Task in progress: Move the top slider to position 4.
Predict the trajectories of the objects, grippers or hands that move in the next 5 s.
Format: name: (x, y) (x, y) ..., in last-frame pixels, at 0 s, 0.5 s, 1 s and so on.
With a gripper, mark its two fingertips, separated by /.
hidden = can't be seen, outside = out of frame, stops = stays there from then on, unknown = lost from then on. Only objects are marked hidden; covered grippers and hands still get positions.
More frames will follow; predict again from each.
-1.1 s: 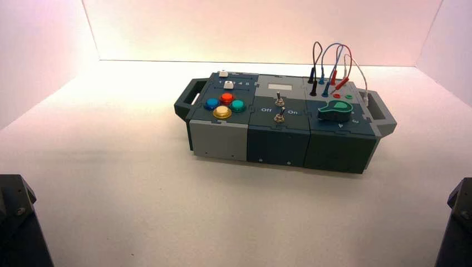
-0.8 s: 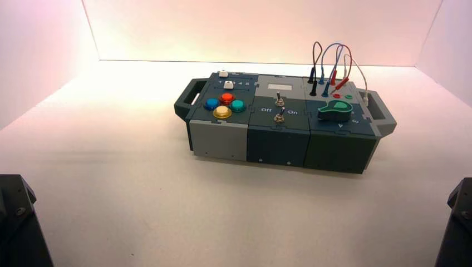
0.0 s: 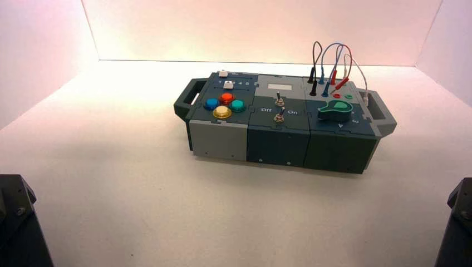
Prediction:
white slider knob: (223, 73) (223, 73) (223, 73) (223, 73) (223, 73) (223, 73) (223, 73) (223, 73) (225, 73) (230, 74) (235, 74)
robot's left gripper: outside outside outside (153, 0)/(153, 0) (184, 28)/(184, 28) (202, 47)/(202, 47) (210, 59)/(210, 59) (213, 65)/(213, 65) (219, 66)/(219, 66) (226, 68)/(226, 68) (232, 69)/(232, 69)
robot's right gripper: outside outside outside outside (386, 10)/(386, 10) (381, 15)/(381, 15) stops

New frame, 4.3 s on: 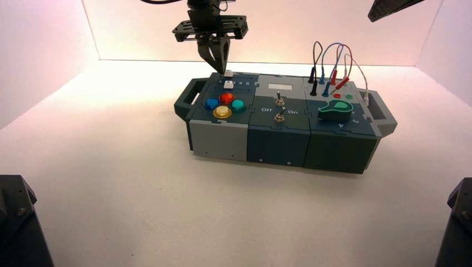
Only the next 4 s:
white slider knob: (228, 74) (233, 74) (237, 74) (241, 74) stops
robot's left gripper: (223, 68)/(223, 68) (230, 67)/(230, 67) (235, 68)/(235, 68) (235, 67)/(235, 67) (235, 68)/(235, 68) (234, 69)/(234, 69) (233, 52)/(233, 52) (225, 44)/(225, 44) (224, 51)/(224, 51)
robot's right gripper: (381, 13)/(381, 13) (381, 14)/(381, 14) (381, 14)/(381, 14) (381, 13)/(381, 13) (381, 13)/(381, 13) (381, 12)/(382, 12) (382, 11)/(382, 11) (388, 9)/(388, 9) (389, 7)/(389, 7)

